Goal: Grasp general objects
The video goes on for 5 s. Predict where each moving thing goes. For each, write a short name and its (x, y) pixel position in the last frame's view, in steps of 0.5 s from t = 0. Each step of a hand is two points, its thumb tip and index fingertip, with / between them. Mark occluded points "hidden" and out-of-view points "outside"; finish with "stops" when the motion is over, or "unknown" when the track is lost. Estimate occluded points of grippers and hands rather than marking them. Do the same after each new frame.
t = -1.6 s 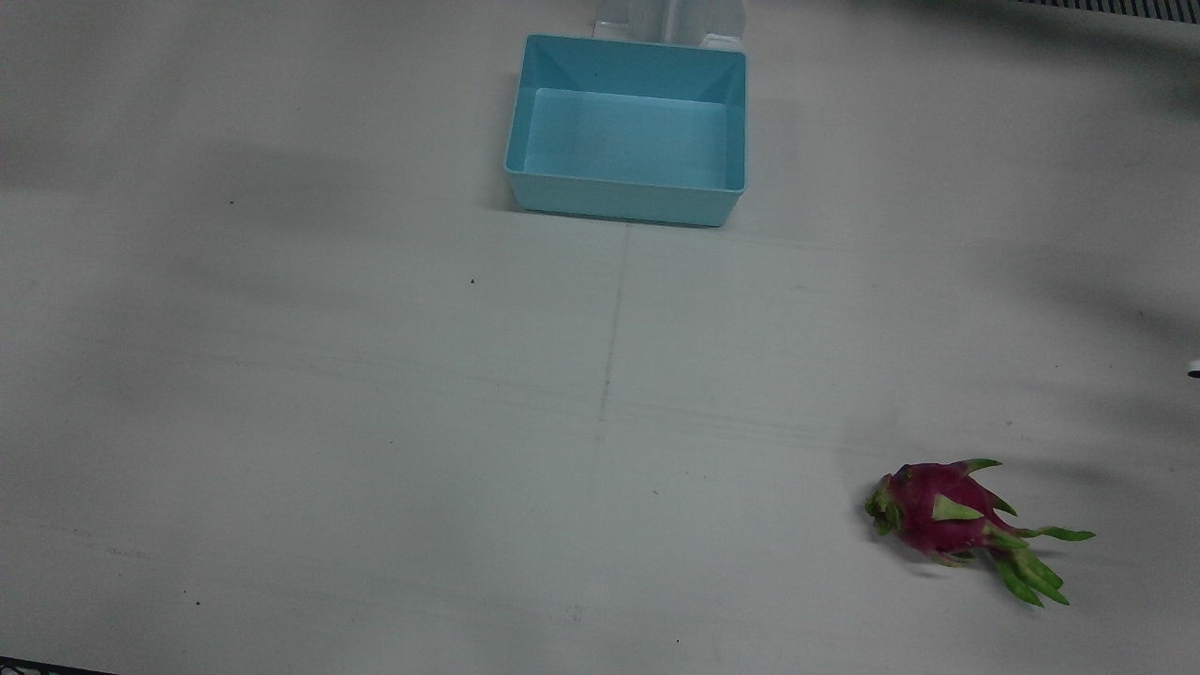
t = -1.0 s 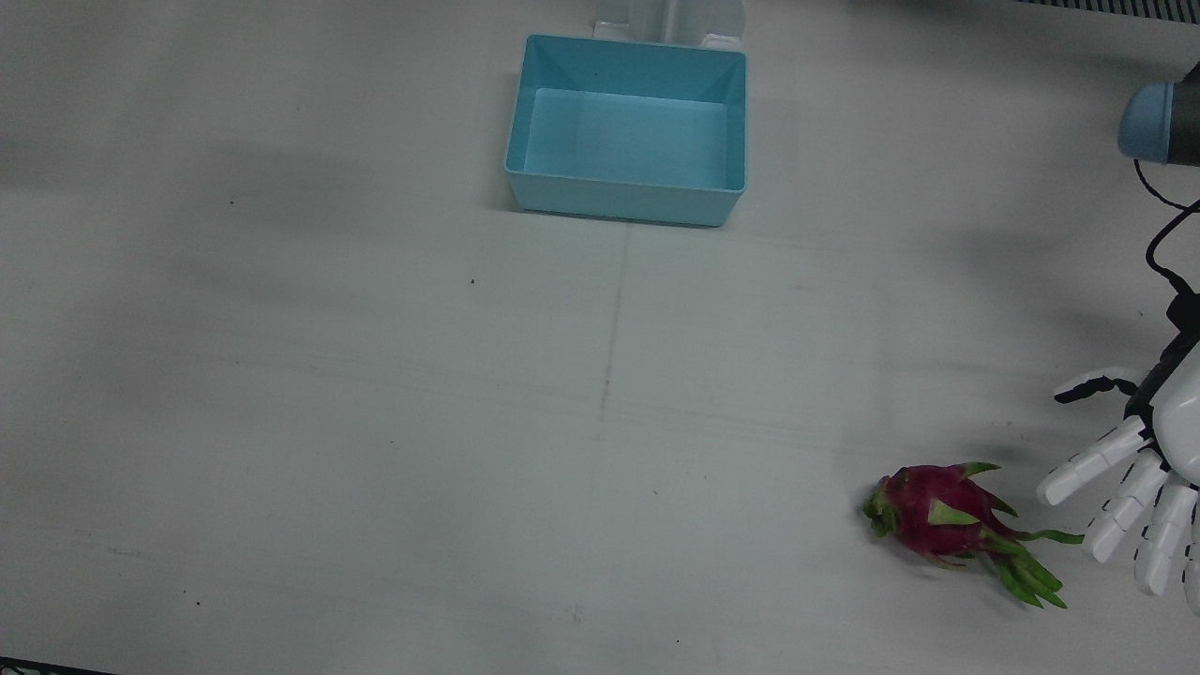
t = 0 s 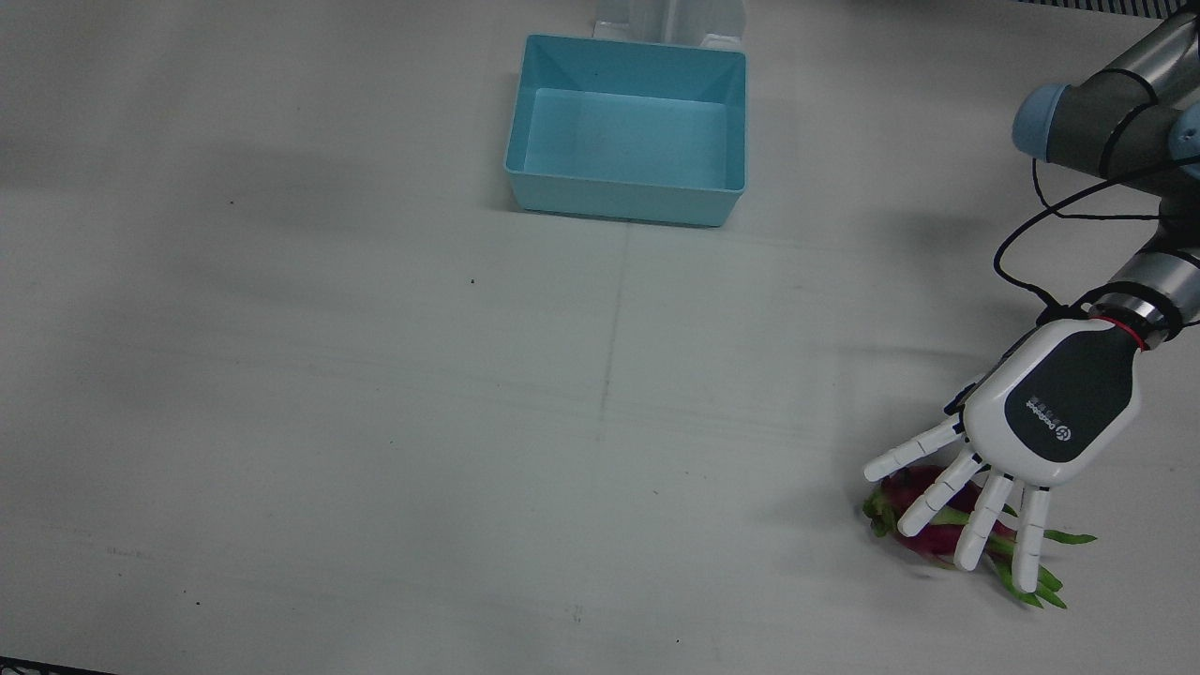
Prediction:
five-fingered robot hand: (947, 409)/(868, 474) (916, 417)/(832, 487) (892, 423)/(808, 503) (903, 424)/(841, 535) (923, 445)/(862, 555) (926, 452)/(875, 566) (930, 458)/(889, 577) (929, 462)/(899, 582) (917, 460)/(902, 570) (908, 455)/(903, 562) (912, 445)/(901, 569)

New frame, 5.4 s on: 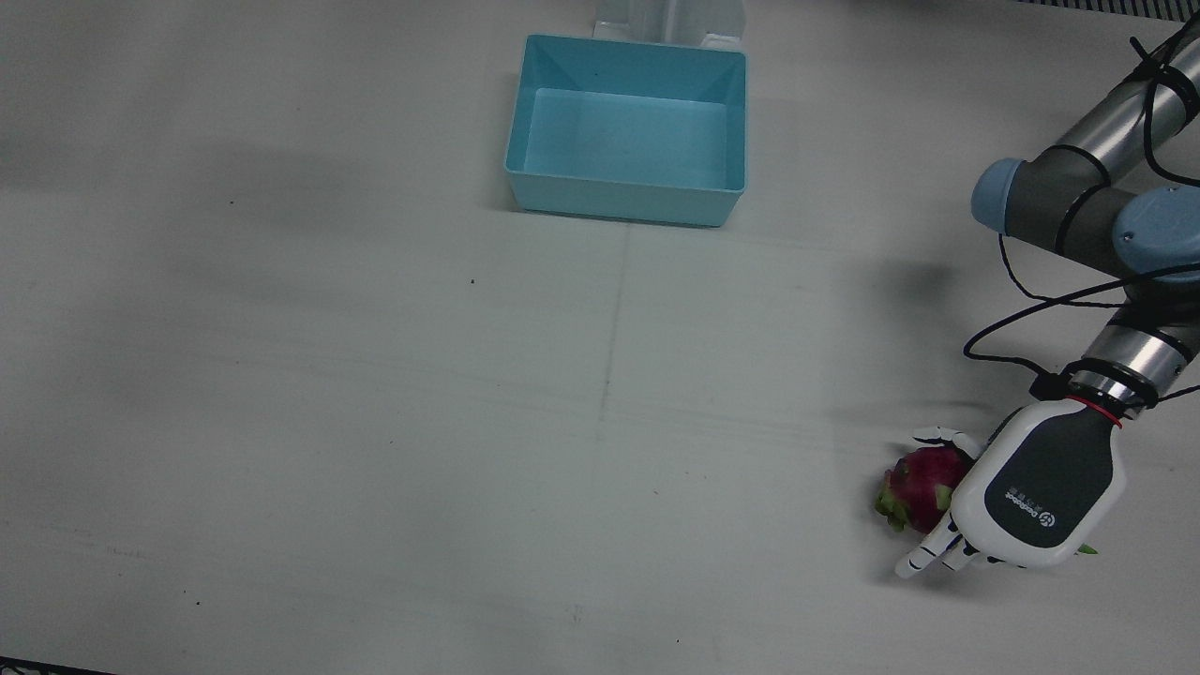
pink dragon fruit: (958, 501) (950, 489) (943, 478) (933, 440) (913, 376) (835, 270) (758, 164) (685, 63) (668, 31) (658, 52) (656, 139)
five-fingered robot hand: (915, 437)/(900, 574) (910, 428)/(895, 572) (904, 420)/(889, 571) (898, 383)/(874, 534) (884, 318)/(845, 462) (822, 213)/(764, 338) (759, 107)/(684, 214) (700, 9)/(607, 96) (685, 3)/(576, 57) (670, 0)/(550, 33) (656, 0)/(531, 26)

